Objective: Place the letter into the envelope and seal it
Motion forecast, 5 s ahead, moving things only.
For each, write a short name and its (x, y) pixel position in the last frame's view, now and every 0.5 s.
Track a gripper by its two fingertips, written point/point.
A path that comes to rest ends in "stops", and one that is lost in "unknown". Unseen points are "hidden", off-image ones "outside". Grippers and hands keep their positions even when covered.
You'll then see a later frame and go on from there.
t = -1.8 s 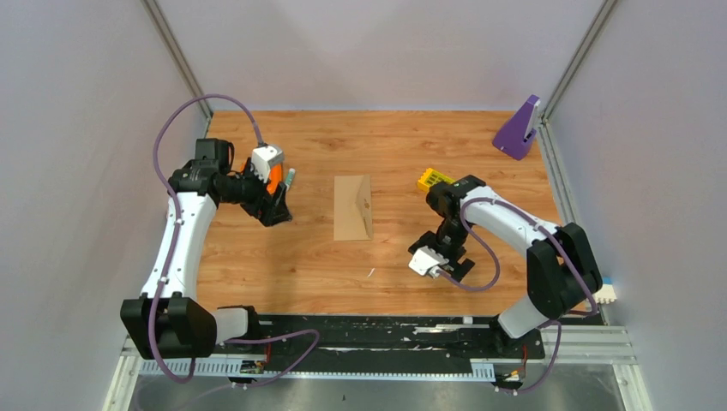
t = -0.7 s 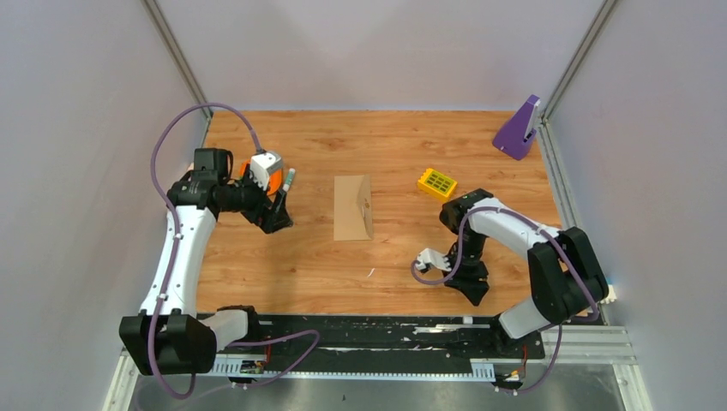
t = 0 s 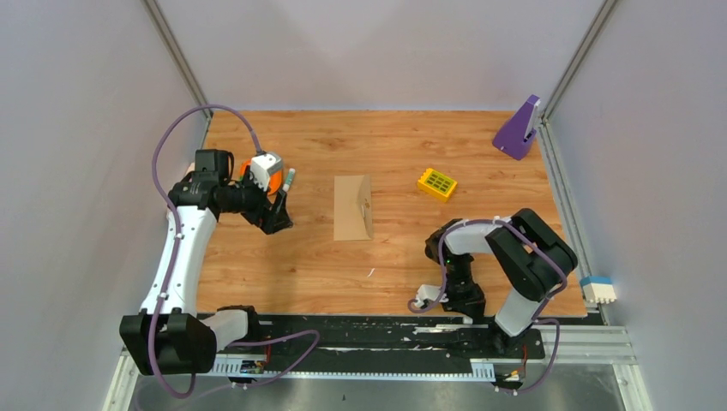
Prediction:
robot's left gripper: (271, 206)/(292, 223) (271, 208)/(292, 225) (270, 208)/(291, 225) (270, 207)/(290, 225) (269, 207)/(290, 225) (269, 207)/(290, 225) (268, 210)/(288, 228) (261, 212)/(282, 227) (262, 211)/(282, 227) (263, 211)/(284, 227) (253, 197)/(276, 210)
robot's right gripper: (480, 322)/(480, 321) (477, 323)/(476, 323) (459, 324)/(458, 324) (451, 324)/(451, 323) (447, 321)/(446, 318) (437, 300)/(428, 292) (445, 313)/(427, 306) (452, 325)/(434, 320) (442, 323)/(435, 321) (427, 305)/(420, 303) (406, 243)/(402, 238)

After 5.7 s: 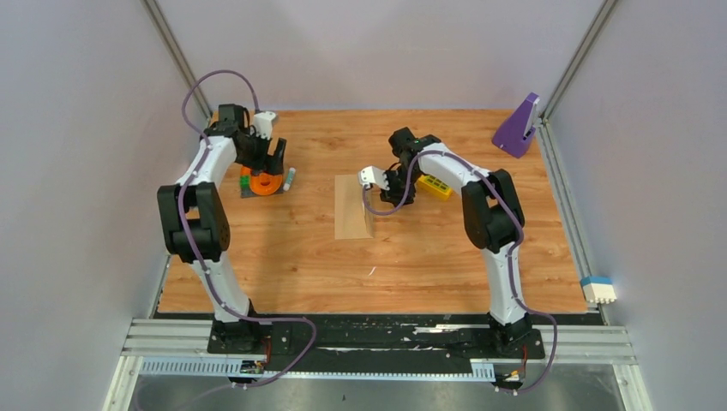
green and white glue stick: (290, 178) (290, 178) (290, 178) (290, 179) (292, 180) (295, 181) (305, 173) (335, 150) (344, 155) (346, 171) (349, 185)
robot's left gripper: (260, 164)/(284, 172) (274, 151)/(297, 159) (283, 165)/(300, 173) (287, 172)/(302, 181) (283, 182)/(296, 189) (292, 182)/(301, 187) (304, 183)/(304, 183) (342, 131)/(342, 131) (348, 163)/(348, 163) (348, 179)/(348, 179) (354, 186)/(354, 186)
robot's right gripper: (397, 207)/(395, 197) (395, 199)/(394, 187) (403, 192)/(404, 177) (411, 202)/(412, 188) (410, 202)/(411, 187) (409, 202)/(409, 187) (403, 211)/(404, 180) (377, 203)/(384, 178) (374, 202)/(384, 180) (369, 198)/(384, 181) (357, 208)/(374, 192)

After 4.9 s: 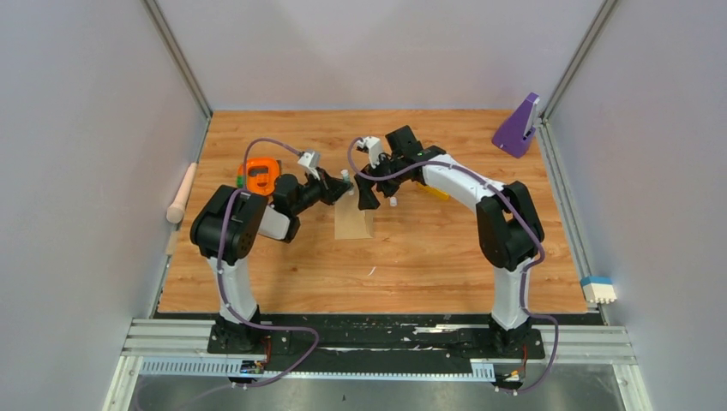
brown envelope: (353, 207) (353, 207) (354, 203) (356, 198) (356, 198) (356, 198) (356, 198) (356, 198) (355, 196) stops
robot's right gripper: (360, 207)/(376, 190) (355, 204)/(373, 188) (357, 192)/(376, 176) (359, 197)/(376, 181) (358, 206)/(372, 189) (349, 241)/(353, 217) (352, 247)/(357, 224) (351, 246)/(356, 223) (350, 245)/(355, 223) (350, 245)/(354, 224) (345, 224)/(347, 196)

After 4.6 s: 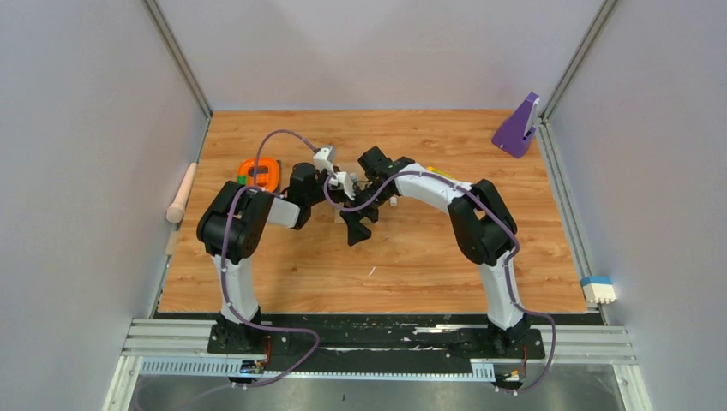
robot's right gripper: (350, 243)/(354, 222) (345, 228)/(347, 200) (343, 244)/(344, 219) (343, 243)/(345, 218) (364, 186)/(374, 158) (368, 200)/(386, 182) (364, 212)/(384, 194) (364, 210)/(384, 192) (361, 212)/(381, 194) (364, 211)/(383, 194) (377, 208)/(387, 199)

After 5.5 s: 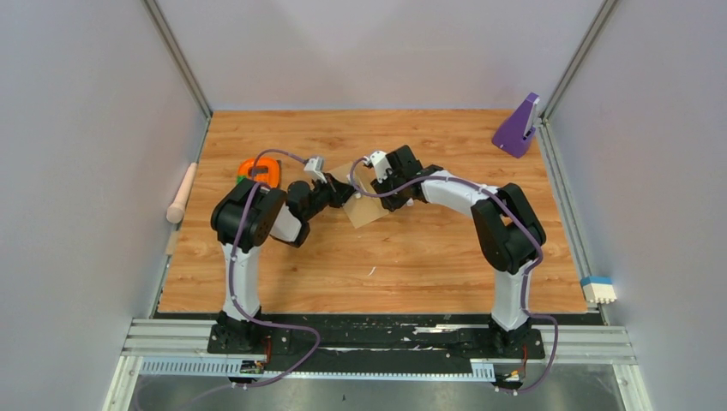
green and white glue stick: (354, 187) (353, 185) (352, 185) (351, 186) (351, 186) (350, 185) (348, 181) (342, 173) (332, 165) (325, 167) (326, 174)
small white cap: (409, 202) hidden hidden (437, 200) hidden hidden hidden hidden (437, 200) stops
robot's left gripper: (356, 185)/(356, 185) (355, 183)/(355, 183) (354, 185)/(354, 185) (355, 187)/(355, 187) (355, 187)/(355, 187) (358, 189)/(358, 189) (362, 191)/(362, 191) (349, 173)/(349, 173) (328, 160)/(328, 160) (326, 166)/(326, 166) (328, 176)/(328, 176)
robot's right gripper: (384, 206)/(388, 203) (387, 207)/(387, 207) (389, 212)/(389, 211) (373, 218)/(391, 199) (367, 217)/(386, 198) (367, 217)/(386, 197) (366, 217)/(386, 197) (365, 216)/(383, 197) (371, 178)/(387, 162) (374, 176)/(377, 174) (370, 187)/(370, 187)

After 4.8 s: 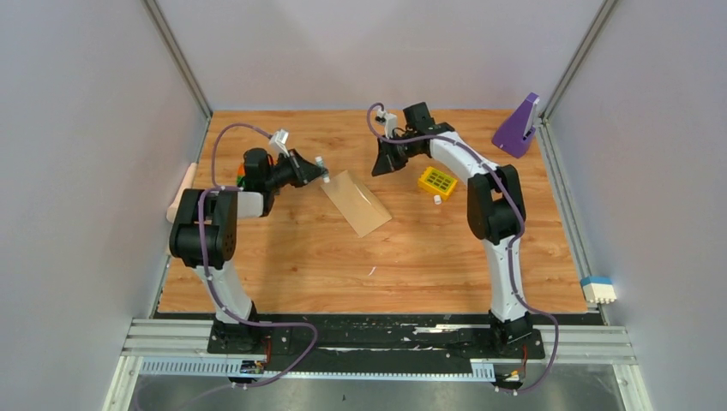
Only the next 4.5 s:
green and white glue stick: (323, 169) (330, 180) (334, 180) (335, 174) (335, 170) (335, 169) (335, 169) (335, 169) (336, 170) (341, 174)
robot's left gripper: (325, 170)/(325, 170) (332, 180)/(332, 180) (338, 182)/(338, 182) (338, 174)/(338, 174) (338, 170)/(338, 170) (338, 169)/(338, 169) (338, 169)/(338, 169) (338, 169)/(338, 169) (339, 169)/(339, 169) (344, 174)/(344, 174)
robot's right gripper: (373, 175)/(373, 174) (365, 192)/(365, 192) (360, 201)/(360, 201) (364, 177)/(365, 177) (376, 183)/(376, 183) (366, 185)/(367, 185) (361, 195)/(362, 195) (357, 203)/(357, 203) stops

